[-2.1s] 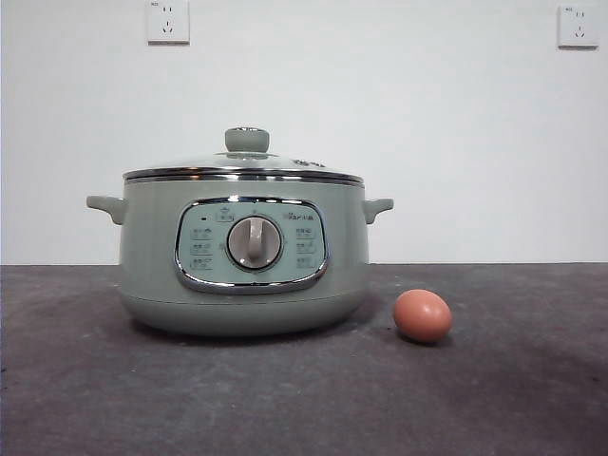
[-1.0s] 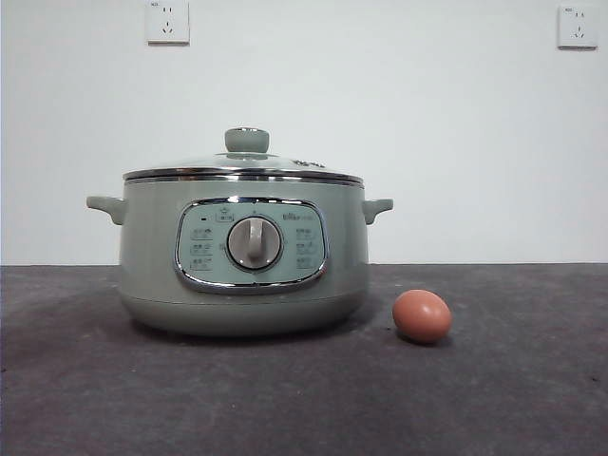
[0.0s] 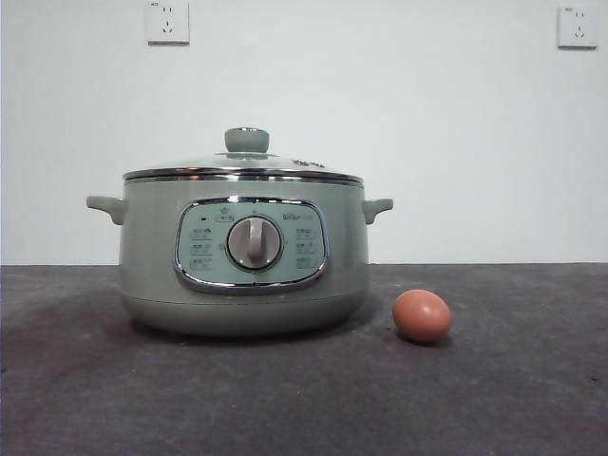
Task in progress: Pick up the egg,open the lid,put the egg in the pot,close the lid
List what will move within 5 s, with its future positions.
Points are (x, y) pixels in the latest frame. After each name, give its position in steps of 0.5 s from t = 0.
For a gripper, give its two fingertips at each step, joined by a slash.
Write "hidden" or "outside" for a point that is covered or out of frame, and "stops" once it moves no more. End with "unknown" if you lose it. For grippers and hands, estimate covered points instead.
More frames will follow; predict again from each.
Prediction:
brown egg: (422, 316) (422, 316) (422, 316) (422, 316) (422, 316) (422, 316) (422, 316) (422, 316) (422, 316) (425, 316) (413, 192)
glass pot lid: (243, 159) (243, 159) (243, 159) (243, 159) (243, 158) (235, 129) (201, 43) hidden hidden hidden hidden
left gripper: outside outside (214, 123)/(272, 97) (217, 152)/(273, 138) (227, 148)/(268, 142) (226, 142)/(267, 136) outside outside outside outside outside
right gripper: outside outside outside outside outside outside outside (418, 208)/(498, 235) (394, 285)/(466, 299) (397, 311)/(452, 313) (389, 186)/(438, 190)

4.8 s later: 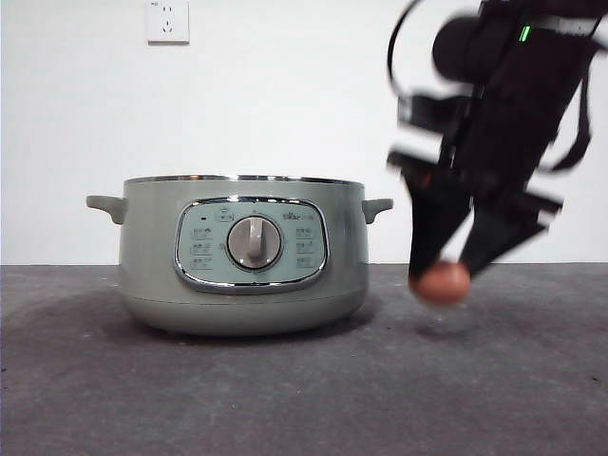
brown egg: (440, 282) (367, 45) (249, 154) hidden hidden hidden hidden hidden hidden hidden hidden
left gripper: outside outside outside outside outside outside outside outside (225, 127)/(268, 123) (227, 143)/(268, 138) (226, 150)/(268, 143)
right gripper: (413, 278)/(464, 277) (347, 35)/(393, 47) (230, 150)/(268, 156) (227, 205)/(265, 210) (218, 235)/(269, 243) outside outside outside outside outside outside

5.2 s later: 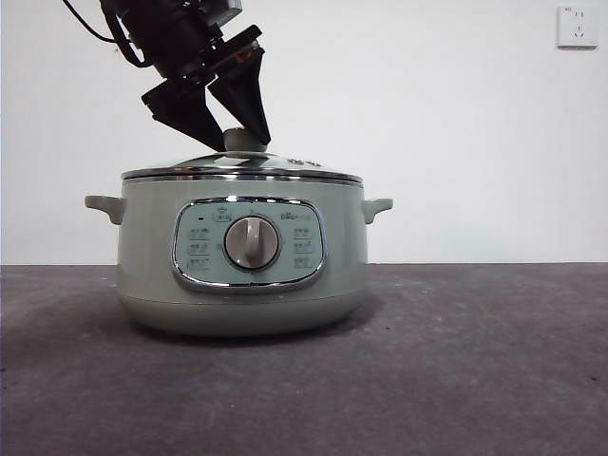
left gripper: (224, 151)/(269, 142) (205, 79)/(248, 57) outside outside outside outside outside outside outside outside outside

